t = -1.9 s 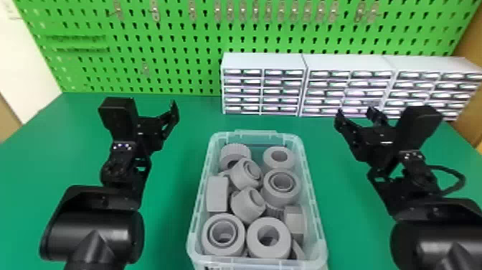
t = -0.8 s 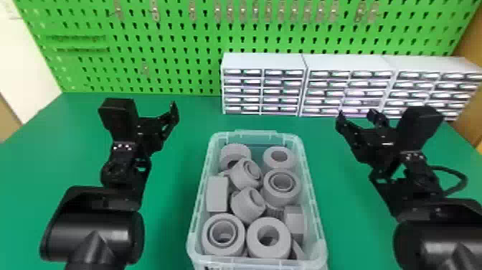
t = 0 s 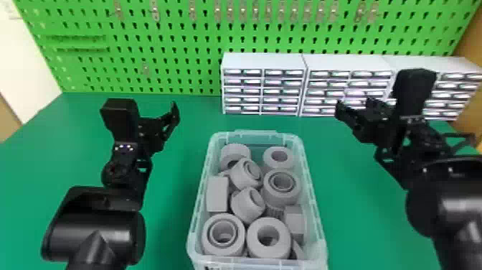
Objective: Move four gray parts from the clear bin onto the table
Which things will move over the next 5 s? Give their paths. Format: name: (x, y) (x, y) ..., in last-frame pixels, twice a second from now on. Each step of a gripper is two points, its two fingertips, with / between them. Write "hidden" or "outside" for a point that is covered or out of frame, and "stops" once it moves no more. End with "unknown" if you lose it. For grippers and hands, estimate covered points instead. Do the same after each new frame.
robot's right gripper: (339, 100)/(366, 98) (323, 101)/(349, 97) (309, 97)/(334, 92) (294, 101)/(317, 95) (275, 114)/(297, 107) (266, 130)/(287, 123) (264, 143)/(284, 136) (264, 159)/(284, 152) (266, 172)/(285, 165) (264, 177)/(283, 170) (262, 181)/(281, 174)

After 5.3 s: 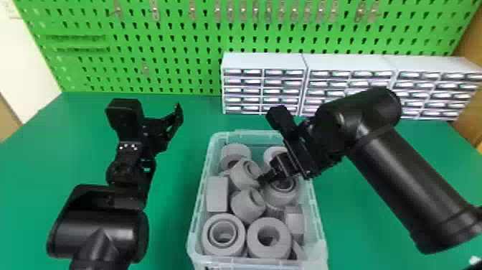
large gray wheel with recessed hub: (281, 188) (281, 188) (279, 187) (275, 182) (270, 176) (267, 166) (265, 154) (279, 141) (310, 130) (345, 140) (366, 166)
gray wheel with recessed hub: (246, 174) (246, 174) (246, 174) (242, 174) (237, 173) stops
gray wheel with recessed hub: (248, 205) (248, 205) (248, 205) (249, 208) (251, 211) stops
robot's right gripper: (261, 184)/(280, 176) (261, 187)/(280, 179) (264, 190)/(274, 185) (263, 186)/(269, 183) (256, 179)/(263, 176) (251, 165)/(258, 162) (246, 156)/(253, 152) (258, 141)/(265, 138) (292, 127)/(300, 125) (329, 134)/(337, 134) (348, 159)/(357, 159)

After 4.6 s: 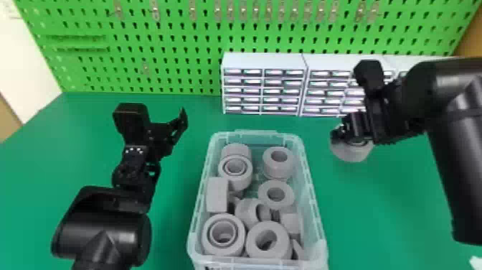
large gray wheel with recessed hub: (352, 143) (369, 172) (368, 185) (366, 196) (361, 198) stops
robot's right gripper: (334, 138)/(342, 138) (351, 165)/(359, 165) (354, 184)/(362, 185) (347, 187)/(355, 188) (343, 190)/(351, 191) (343, 192)/(353, 193) (340, 194)/(361, 195) (333, 176)/(355, 176) (319, 150)/(340, 148) (296, 143)/(317, 140) (278, 145)/(298, 140)

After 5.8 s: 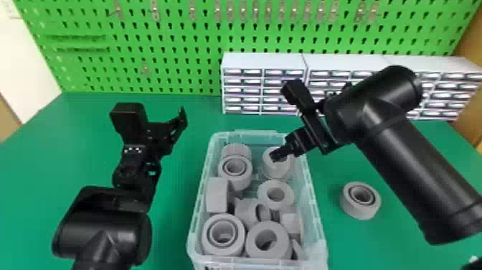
gray ring-shaped wheel: (279, 162) (279, 162) (279, 162) (279, 163) (278, 166) (278, 168) (275, 167) (271, 151) (280, 132) (302, 121) (322, 127)
robot's right gripper: (271, 157)/(290, 148) (265, 167)/(283, 156) (260, 168)/(279, 155) (259, 171)/(277, 156) (261, 178)/(278, 163) (265, 176)/(270, 171) (262, 173)/(268, 169) (253, 160)/(260, 155) (263, 134)/(270, 130) (287, 122)/(295, 119) (313, 125)/(321, 123)

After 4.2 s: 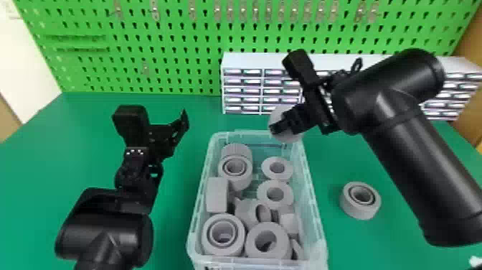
large gray wheel with recessed hub: (361, 201) (361, 201) (361, 201) (361, 201) (361, 201) (361, 201) (361, 201) (363, 203) (368, 205) (373, 208) (375, 209)
gray ring-shaped wheel: (286, 124) (313, 119) (329, 132) (338, 145) (335, 155) (332, 166) (332, 172) (332, 179) (334, 186) (338, 189) (340, 189)
robot's right gripper: (272, 127)/(279, 123) (298, 121)/(306, 118) (320, 132)/(328, 130) (321, 148)/(329, 146) (322, 160)/(329, 159) (316, 167)/(323, 165) (316, 175)/(323, 172) (316, 179)/(322, 177) (317, 186)/(323, 184) (314, 189)/(336, 184) (313, 173)/(336, 168)

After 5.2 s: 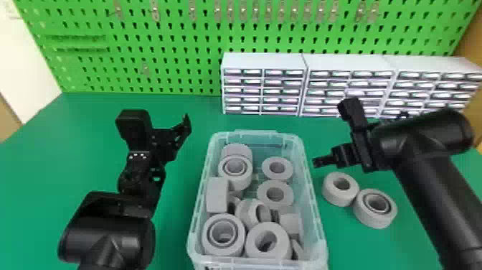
robot's right gripper: (314, 163)/(339, 157) (309, 139)/(334, 133) (295, 127)/(320, 121) (273, 126)/(297, 117) (260, 134)/(283, 122) (246, 147)/(267, 134) (237, 155)/(256, 140) (239, 170)/(259, 156) (247, 180)/(267, 166) (252, 189)/(272, 175) (255, 194)/(275, 181)

